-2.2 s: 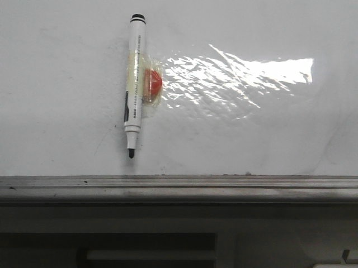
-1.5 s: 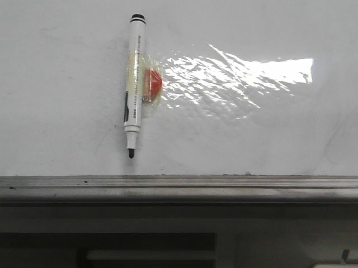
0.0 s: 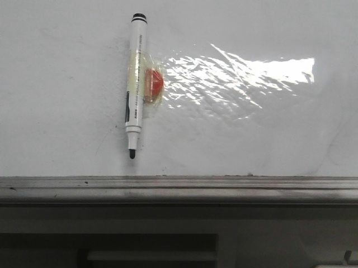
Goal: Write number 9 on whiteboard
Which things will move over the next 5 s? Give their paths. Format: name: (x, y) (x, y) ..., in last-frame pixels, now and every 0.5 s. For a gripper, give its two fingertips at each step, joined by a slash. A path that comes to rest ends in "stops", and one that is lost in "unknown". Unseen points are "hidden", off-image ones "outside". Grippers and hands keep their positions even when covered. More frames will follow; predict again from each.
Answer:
white marker with taped red magnet: (136, 85) (136, 85) (136, 85) (141, 78) (167, 77) (198, 83) (199, 100) (239, 50) (279, 0) (262, 0) (251, 31)
left gripper: outside outside (111, 84)/(80, 95) (146, 124)/(121, 124) (154, 136)/(138, 119) (168, 156)/(159, 118) (164, 180)/(153, 137) outside outside outside outside
right gripper: outside outside outside outside outside (230, 53)/(227, 31) (217, 59)/(224, 42) outside outside outside (253, 14)/(262, 8)

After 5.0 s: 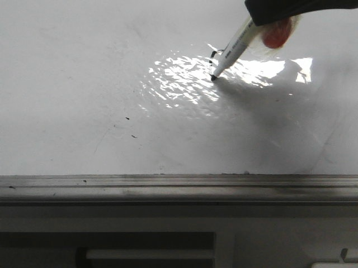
white marker with taped red magnet: (251, 31) (261, 3) (280, 56) (275, 86) (230, 60) (204, 60) (199, 64) (178, 54) (131, 46) (124, 49) (135, 58)
left gripper: outside outside outside outside (98, 77)/(89, 63) (177, 137)/(162, 99) (183, 143)/(163, 103) (167, 121)/(150, 98) (138, 69)/(124, 87) (152, 51)/(128, 88) (154, 49)/(108, 74)
right gripper: (253, 14)/(262, 8) outside (282, 39)/(292, 30) (279, 65)/(287, 49) (248, 25)/(250, 7) (214, 28)/(222, 11) (202, 33)/(214, 17) outside outside outside outside

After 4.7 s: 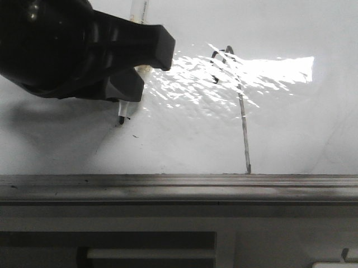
white marker with taped red magnet: (135, 51) (135, 63) (135, 69) stops
left gripper: (169, 54)/(139, 90) (143, 45)/(88, 63) (128, 40)/(57, 47) outside outside outside outside outside outside outside outside

